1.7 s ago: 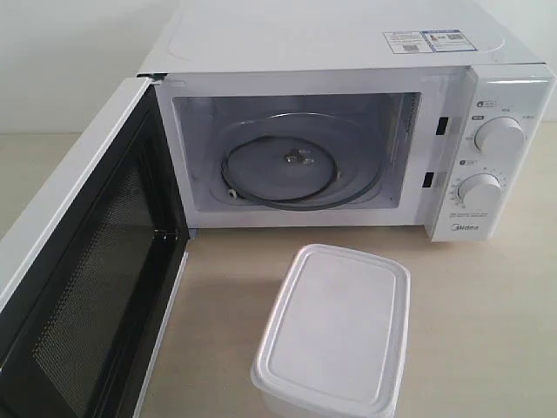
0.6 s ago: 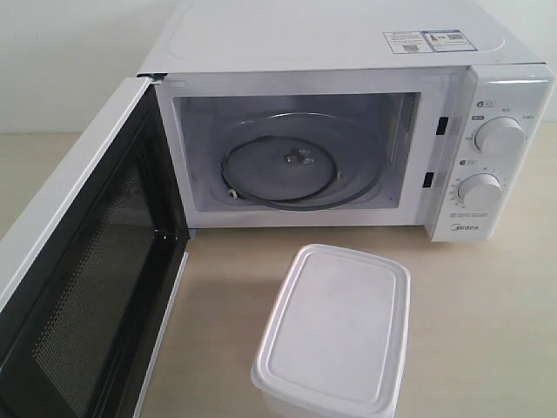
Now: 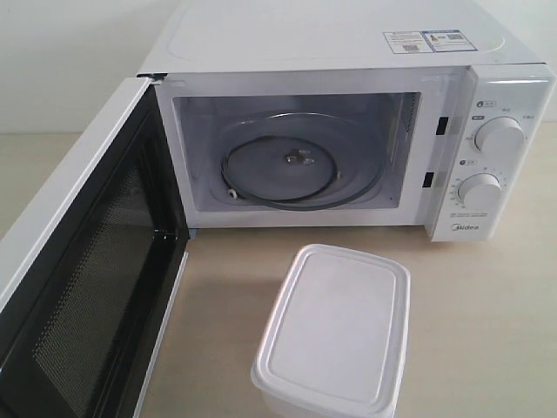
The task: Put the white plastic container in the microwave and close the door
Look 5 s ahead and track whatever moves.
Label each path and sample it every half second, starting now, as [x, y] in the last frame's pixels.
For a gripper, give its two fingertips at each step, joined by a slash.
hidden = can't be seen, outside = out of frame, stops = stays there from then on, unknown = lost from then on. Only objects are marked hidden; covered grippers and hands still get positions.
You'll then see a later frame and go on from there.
robot's right gripper: outside [493, 334]/[493, 334] [372, 261]/[373, 261] [348, 248]/[348, 248] [390, 225]/[390, 225] [399, 293]/[403, 296] [391, 318]/[420, 341] [388, 330]/[416, 351] [389, 326]/[418, 347] [379, 324]/[408, 344] [369, 328]/[400, 346]

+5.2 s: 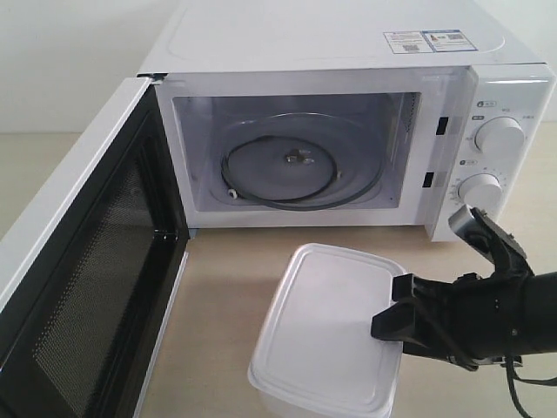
white plastic container: [328, 336] [324, 338] [323, 332] [321, 326] [317, 298] [322, 294] [307, 295] [300, 264] [299, 228] [297, 206] [293, 183]
robot's right gripper: [373, 327]/[403, 344] [383, 329]/[391, 334] [383, 315]/[391, 319] [384, 312]/[391, 316] [384, 285]/[390, 289] [401, 279]/[407, 285] [383, 294]/[391, 299] [380, 271]/[387, 277] [350, 255]/[355, 262] [324, 232]/[328, 240] [321, 204]/[324, 211]

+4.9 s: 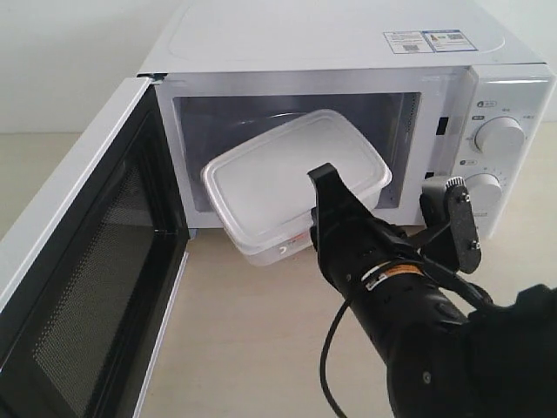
white plastic container: [295, 186] [283, 169] [282, 160] [281, 152] [281, 146] [281, 150] [280, 155] [280, 155] [280, 155] [279, 151] [276, 145]
robot's right gripper: [321, 210]/[324, 217] [305, 189]/[308, 197] [305, 172]/[307, 179] [304, 165]/[306, 172] [298, 166]/[300, 173] [292, 154]/[300, 183] [293, 162]/[309, 198] [245, 221]/[246, 221] [240, 195]/[240, 194] [244, 179]/[245, 179] [254, 168]/[254, 168]

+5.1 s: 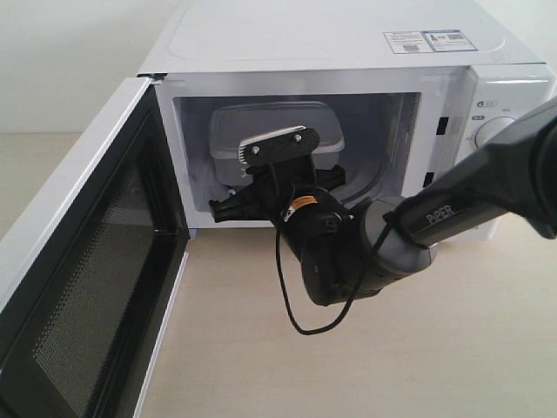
robot's right gripper: [256, 166]/[257, 166] [270, 178]/[271, 178] [283, 223]/[284, 223] [265, 321]/[265, 321] [270, 334]/[270, 334] [351, 208]/[351, 207] outside outside outside outside outside

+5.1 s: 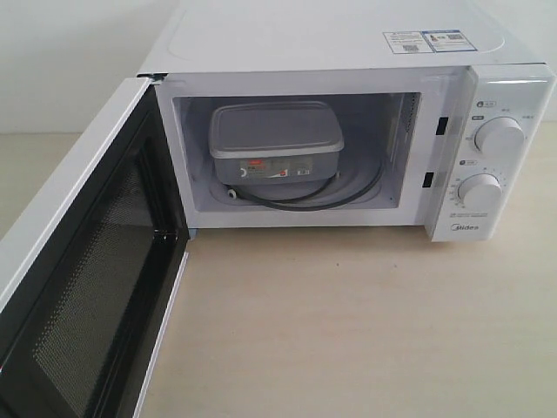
microwave door: [85, 279] [85, 279] [85, 279] [87, 279] [105, 286] [124, 293] [231, 275] [281, 254] [302, 236] [317, 214] [319, 185]
robot's left gripper: outside outside outside outside outside [50, 254]/[52, 256] [181, 243]/[182, 245] [216, 211]/[217, 213] [211, 210]/[212, 212] [245, 169]/[246, 171] [252, 134]/[254, 136]

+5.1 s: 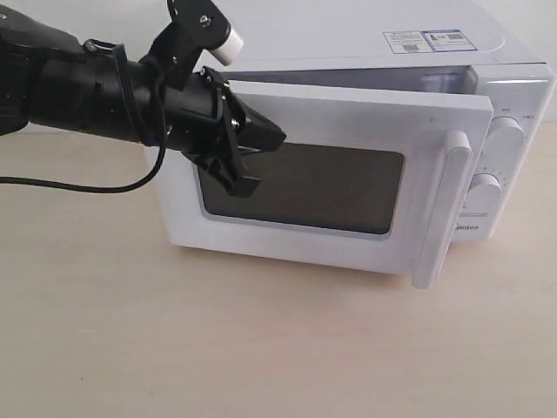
microwave door: [319, 179] [315, 171] [315, 171] [315, 171] [315, 171] [315, 171] [315, 171] [312, 167] [307, 160] stops
robot's left gripper: [248, 125]/[250, 126] [269, 112]/[271, 114] [235, 106]/[237, 108] [218, 124]/[220, 126] [220, 130]/[222, 132] [219, 137]/[221, 139] [219, 136]/[221, 139] [218, 137]/[220, 139] [218, 137]/[220, 139] [216, 141]/[218, 144] [216, 143]/[218, 145]
robot's right gripper: outside outside [411, 156]/[412, 156] [394, 121]/[395, 121] [382, 126]/[382, 126] [393, 123]/[394, 123] [378, 125]/[379, 125] [379, 107]/[380, 107] [364, 109]/[364, 109] [381, 105]/[381, 105] [423, 124]/[423, 124]

